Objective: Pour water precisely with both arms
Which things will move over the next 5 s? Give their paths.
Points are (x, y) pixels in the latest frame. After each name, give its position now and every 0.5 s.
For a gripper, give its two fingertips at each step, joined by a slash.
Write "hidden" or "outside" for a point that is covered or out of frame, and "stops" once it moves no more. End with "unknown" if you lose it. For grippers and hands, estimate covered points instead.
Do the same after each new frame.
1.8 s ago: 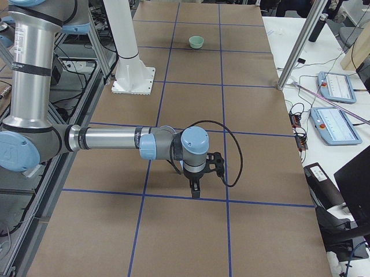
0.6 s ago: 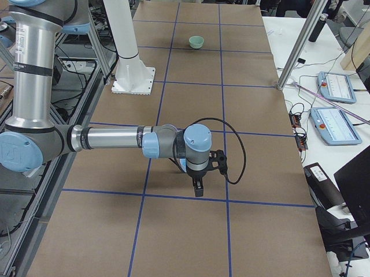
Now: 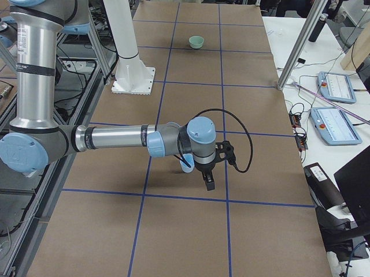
pale green bowl: (197, 42) (197, 42) (197, 42) (197, 42) (197, 42) (197, 42) (196, 43) (198, 47) (204, 56) (205, 64) (206, 72)
robot's left gripper: outside outside (214, 1)/(211, 5) (206, 17)/(204, 21) (201, 29)/(199, 34) (198, 35)/(196, 40) (196, 41)/(196, 42) (198, 43)/(198, 43) (206, 54)/(206, 54) (208, 71)/(208, 71) (207, 74)/(207, 75)
robot's right gripper: (204, 168)/(210, 187) (207, 164)/(213, 182) (207, 162)/(214, 181) (206, 163)/(213, 182) (204, 165)/(210, 184) stops

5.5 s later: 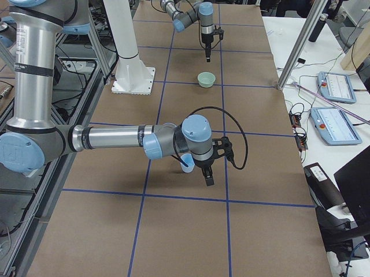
light blue cup: (187, 163) (187, 163) (187, 163) (187, 163) (187, 163) (187, 163) (187, 163) (187, 164) (187, 166) (189, 167) (195, 166)
robot's left gripper: (209, 56)/(208, 62) (211, 28)/(207, 34) (219, 4)/(214, 9) outside outside stops
robot's right gripper: (205, 162)/(210, 182) (207, 142)/(209, 161) (204, 121)/(202, 138) (200, 117)/(195, 131) (197, 128)/(188, 140) (191, 136)/(180, 146) (192, 148)/(181, 157) (192, 157)/(179, 166) (191, 162)/(179, 171) (194, 167)/(182, 175) (201, 170)/(192, 176)

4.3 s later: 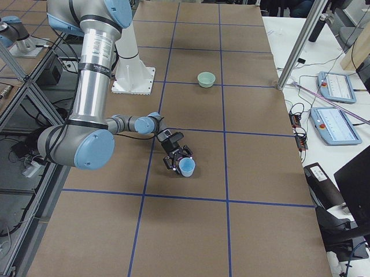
light blue cup: (187, 167) (193, 166) (199, 165) (208, 141) (217, 116) (222, 95) (215, 85) (207, 74) (205, 72) (205, 74) (205, 76)
robot's right gripper: (193, 166)/(180, 174) (199, 170)/(189, 176) (207, 169)/(197, 176) (225, 146)/(216, 153) (229, 113)/(224, 121) (223, 95)/(223, 103) (211, 81)/(217, 87) (203, 72)/(210, 77) (202, 74)/(209, 79) (202, 77)/(209, 82) (202, 78)/(209, 82)

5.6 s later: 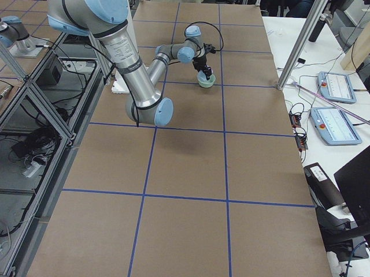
light blue cup: (203, 76) (203, 75) (202, 75) (205, 71) (209, 66) (214, 63) (223, 69) (228, 81) (224, 110) (220, 139) (219, 144)
robot's right gripper: (201, 76)/(208, 80) (200, 77)/(207, 80) (200, 76)/(207, 79) (201, 74)/(208, 77) (204, 68)/(211, 73) (212, 62)/(216, 68) (224, 64)/(227, 71) (231, 79)/(232, 88) (228, 109)/(228, 119) (223, 139)/(224, 149) (221, 149)/(221, 159)

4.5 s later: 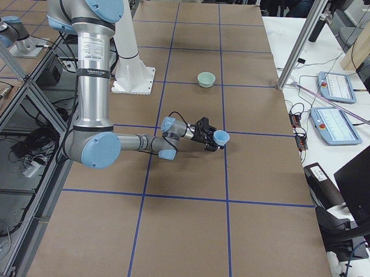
light blue cup: (220, 138) (219, 143) (217, 148) (216, 153) (215, 155) (214, 155) (214, 155) hidden hidden hidden hidden
robot's left gripper: outside outside outside outside outside outside outside outside outside outside (221, 18)/(219, 21)
robot's right gripper: (223, 138)/(224, 148) (221, 149)/(221, 159) (220, 148)/(220, 159) (219, 144)/(220, 157) (219, 145)/(220, 159) (219, 146)/(221, 159) (223, 147)/(226, 162) (229, 151)/(233, 167) (230, 160)/(236, 178) (229, 172)/(236, 190) (222, 172)/(229, 192)

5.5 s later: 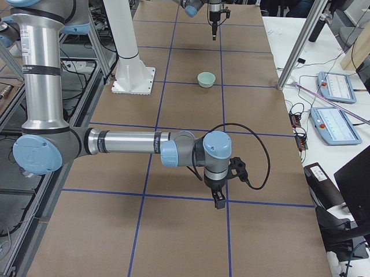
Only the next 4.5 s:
pale green bowl: (206, 80) (206, 80) (206, 80) (206, 79) (204, 79) (204, 77) (206, 70) (205, 58) (203, 41) (201, 37)
robot's left gripper: (214, 37)/(214, 41) (212, 55)/(212, 60) (207, 64)/(207, 71) (203, 69)/(203, 75) (203, 72)/(203, 75) (203, 74)/(203, 74) (206, 68)/(206, 68) (207, 52)/(207, 52) (205, 37)/(205, 37) (202, 32)/(202, 32)

